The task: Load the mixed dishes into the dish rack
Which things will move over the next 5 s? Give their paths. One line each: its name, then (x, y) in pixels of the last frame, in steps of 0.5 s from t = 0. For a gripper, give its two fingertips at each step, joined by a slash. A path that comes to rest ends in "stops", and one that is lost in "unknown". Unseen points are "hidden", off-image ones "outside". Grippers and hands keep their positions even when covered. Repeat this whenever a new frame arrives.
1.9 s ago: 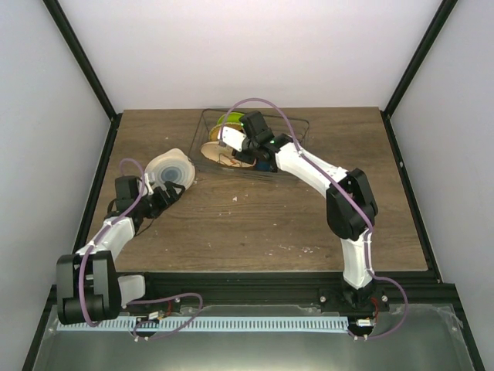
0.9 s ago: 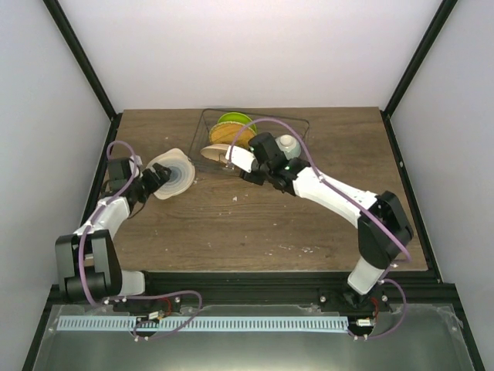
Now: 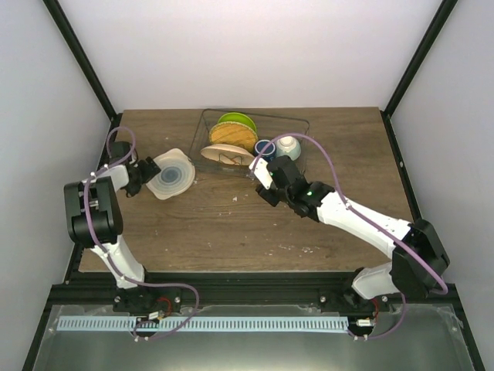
cream plate with blue centre: (170, 174) (172, 173) (173, 172) (178, 191) (191, 209) (204, 213) (204, 214) (205, 215) (210, 217) (214, 220) (216, 221)
robot's left gripper: (139, 185)/(157, 169) (147, 179)/(153, 175) (150, 184)/(150, 184) (155, 202)/(155, 202) (166, 217)/(166, 217) (179, 217)/(179, 217) (178, 220)/(178, 220) (178, 220)/(179, 220) (186, 222)/(186, 222) (188, 224)/(188, 223) (191, 226)/(192, 226)
robot's right gripper: (259, 185)/(268, 173) (262, 188)/(271, 176) (260, 191)/(269, 181) (251, 199)/(263, 187) (243, 206)/(257, 197) (235, 215)/(250, 209) (233, 219)/(248, 214) (231, 217)/(246, 212) (225, 219)/(238, 214) (227, 216)/(234, 215) (230, 217)/(236, 216)

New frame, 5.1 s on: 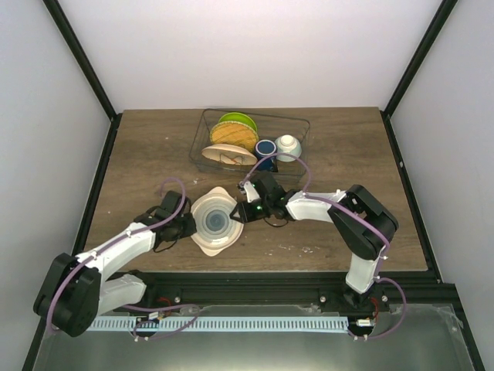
cream plate with blue centre: (216, 221) (219, 215) (224, 207) (229, 194) (229, 183) hidden (238, 164) (233, 160) (231, 165) (230, 164) (229, 162)
robot's left gripper: (191, 227)/(193, 226) (186, 223)/(203, 219) (183, 218)/(204, 213) (182, 218)/(203, 214) (180, 218)/(201, 214) (179, 219)/(200, 214) stops
robot's right gripper: (230, 217)/(235, 216) (227, 210)/(231, 208) (240, 199)/(245, 196) (241, 189)/(246, 185) (240, 170)/(245, 164) (245, 160)/(248, 154) (243, 162)/(245, 156) (236, 157)/(238, 152) (232, 163)/(233, 158) (233, 159)/(234, 154) (234, 158)/(235, 153)

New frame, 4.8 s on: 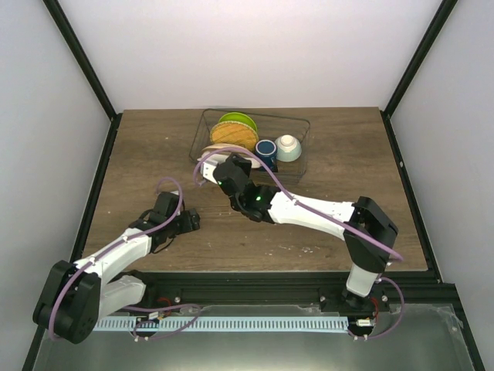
robot's left gripper: (178, 222)/(199, 217) (179, 222)/(200, 218) (180, 222)/(201, 217) (181, 222)/(202, 217) (183, 219)/(203, 214) (181, 200)/(202, 195) (152, 163)/(174, 153) (146, 168)/(165, 157) (159, 159)/(178, 149) (167, 161)/(187, 152) (174, 172)/(195, 164)
robot's right gripper: (234, 158)/(235, 153) (233, 158)/(233, 153) (232, 160)/(233, 154) (233, 159)/(234, 153) (229, 162)/(232, 151) (238, 154)/(253, 135) (330, 125)/(358, 125) (336, 145)/(361, 151) (324, 139)/(348, 143) (310, 130)/(334, 132) (310, 121)/(334, 122)

